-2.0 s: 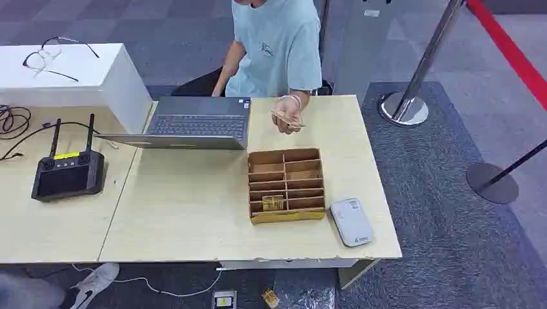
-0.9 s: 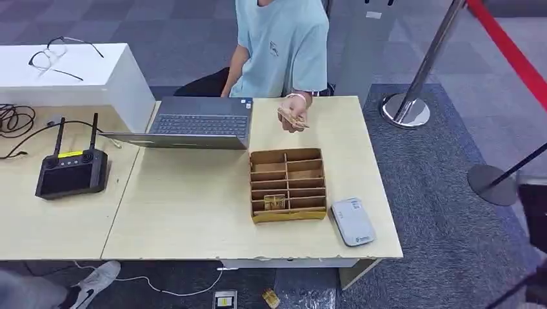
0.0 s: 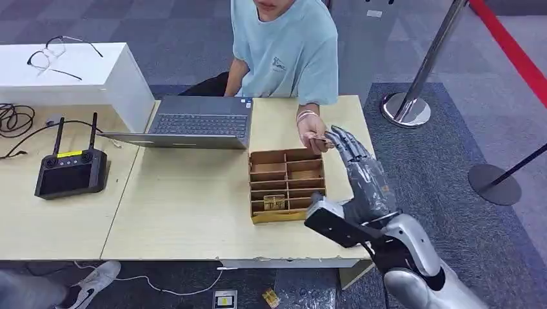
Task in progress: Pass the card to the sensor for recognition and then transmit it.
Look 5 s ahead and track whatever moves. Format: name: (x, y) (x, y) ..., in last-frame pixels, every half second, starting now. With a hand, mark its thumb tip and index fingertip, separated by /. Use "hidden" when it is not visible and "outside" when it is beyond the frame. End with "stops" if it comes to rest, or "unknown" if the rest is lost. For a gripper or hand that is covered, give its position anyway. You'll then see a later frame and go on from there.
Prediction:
yellow card: (320, 139) (297, 146) (297, 153) (298, 156) (299, 160) (296, 166) (296, 167) (295, 167) (295, 166) (298, 169) (306, 173)
robot hand: (318, 197)/(326, 133) (303, 205)/(308, 145) (294, 203)/(299, 148) (287, 199)/(290, 148) (282, 194)/(283, 149) (288, 173)/(292, 167) (288, 175)/(292, 166) (283, 199)/(288, 143) (292, 194)/(298, 143) (297, 186)/(296, 158) (301, 176)/(301, 169)
seated person's right hand (image side, with bracelets): (310, 137)/(313, 149) (299, 140)/(290, 147) (297, 147)/(289, 152) (296, 151)/(291, 155) (295, 155)/(292, 158) (292, 160)/(286, 155) (293, 160)/(285, 156) (292, 159)/(285, 154) (293, 156)/(285, 153) (292, 158)/(286, 156) (278, 147)/(278, 157)

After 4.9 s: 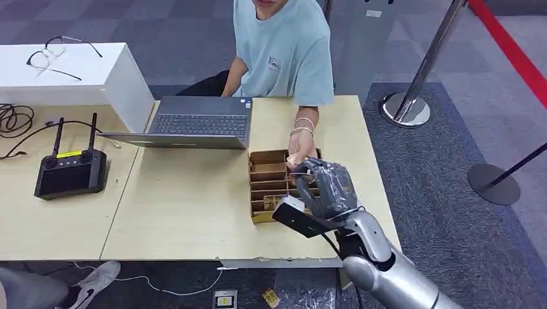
yellow card: (303, 174) (313, 171) (339, 182) (355, 193) (354, 200) (357, 203) (360, 203) (359, 206) (357, 204) (354, 191) (347, 171)
white handheld controller: hidden hidden hidden (14, 226) (33, 224) (48, 221) (53, 224) (52, 224) (34, 199) hidden hidden
robot hand: (299, 177)/(298, 170) (307, 174)/(308, 168) (332, 185)/(333, 178) (347, 196)/(348, 189) (345, 203)/(347, 196) (348, 204)/(351, 198) (352, 205)/(354, 198) (351, 207)/(353, 200) (349, 205)/(351, 199) (346, 192)/(349, 186) (340, 171)/(343, 165)
seated person's right hand (image side, with bracelets): (291, 163)/(293, 177) (244, 102)/(236, 103) (239, 85)/(234, 88) (235, 76)/(233, 80) (235, 76)/(233, 80) (235, 76)/(233, 80) (235, 76)/(233, 80) (236, 76)/(234, 81) (235, 77)/(234, 82) stops
bystander's hand at left: outside outside outside (1, 215)/(41, 222) (22, 213)/(64, 219) (37, 212)/(79, 217) (43, 215)/(83, 220) (42, 216)/(82, 220) (23, 189)/(66, 195) (4, 143)/(29, 152) outside

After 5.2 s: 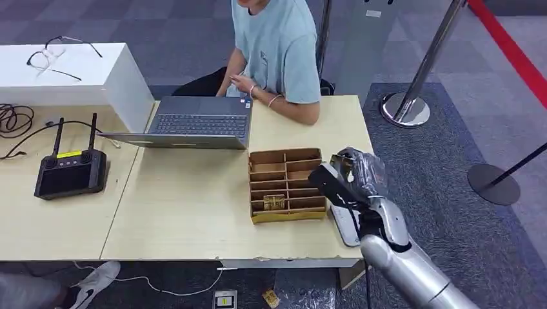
yellow card: (344, 162) (323, 137) (311, 109) (301, 94) (291, 103) (284, 113) (269, 104) (233, 76) (211, 54) (233, 59) (231, 63)
robot hand: (337, 162)/(339, 155) (317, 138)/(319, 130) (307, 111)/(309, 102) (298, 97)/(299, 86) (288, 105)/(288, 94) (281, 114)/(281, 103) (279, 121)/(279, 102) (279, 135)/(280, 96) (285, 146)/(289, 89) (322, 146)/(343, 83) (383, 156)/(433, 89)
seated person's right hand (image side, with bracelets): (233, 75)/(230, 79) (224, 59)/(216, 59) (252, 77)/(241, 78) (278, 96)/(264, 98) (282, 107)/(266, 110) (279, 116)/(267, 121) (265, 106)/(255, 111) (235, 78)/(220, 82) (215, 55)/(200, 59) (234, 56)/(228, 60) (232, 60)/(225, 63)

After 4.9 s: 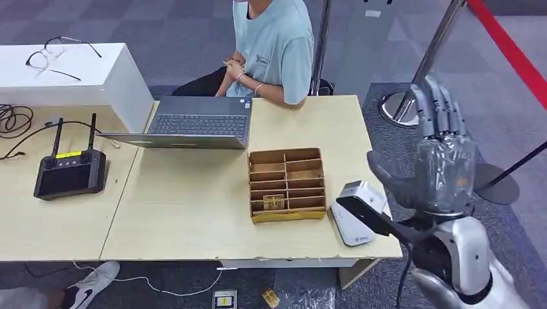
yellow card: (231, 62) (234, 64) (234, 63) (233, 64) (231, 64) (231, 65) (230, 65) (230, 66) (228, 65) (220, 67) (223, 67)
robot hand: (371, 154)/(415, 87) (430, 166)/(509, 98) (478, 195)/(535, 141) (478, 242)/(515, 217) (454, 289)/(474, 295) outside outside outside outside outside outside
seated person's right hand (image side, with bracelets): (232, 60)/(225, 63) (232, 61)/(226, 62) (232, 61)/(226, 61) (231, 61)/(226, 61) (230, 62)/(225, 63) (229, 63)/(224, 64) (228, 64)/(223, 65) (228, 65)/(222, 66) (226, 67)/(220, 66) (221, 71)/(212, 70) (222, 71)/(214, 69)

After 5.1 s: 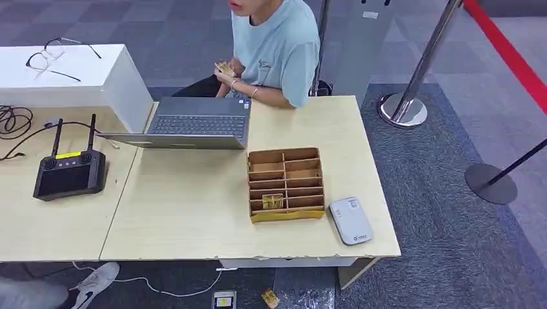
robot hand: outside outside outside (475, 184)/(526, 128) (343, 186)/(366, 123) (296, 187)/(307, 135) (280, 196)/(292, 150) (268, 208)/(283, 165) (257, 211)/(269, 168) (261, 209)/(268, 173) (266, 210)/(272, 176)

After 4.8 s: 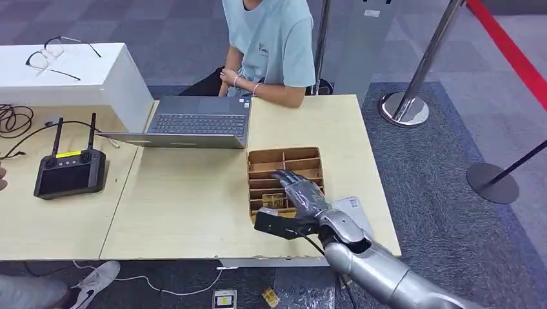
wooden compartment organizer: (286, 185) (286, 185) (286, 186) (286, 186) (286, 186) (286, 186) (286, 186) (286, 186) (290, 187) (298, 185) (303, 184)
yellow card: (273, 202) (273, 202) (272, 202) (272, 202) (272, 202) (272, 202) (272, 202) (272, 202) (276, 203) (284, 201) (289, 199)
robot hand: (265, 210)/(271, 175) (268, 210)/(273, 178) (272, 206)/(269, 184) (267, 205)/(262, 186) (265, 204)/(258, 182) (262, 204)/(255, 178) (262, 204)/(254, 178) (266, 205)/(259, 180) (270, 205)/(265, 181) (280, 202)/(275, 180) (286, 197)/(281, 174)
bystander's hand at left: (0, 162)/(4, 172) outside outside outside outside outside (0, 125)/(6, 137) (0, 116)/(7, 123) (1, 116)/(15, 122) (1, 123)/(8, 133) (0, 129)/(3, 141)

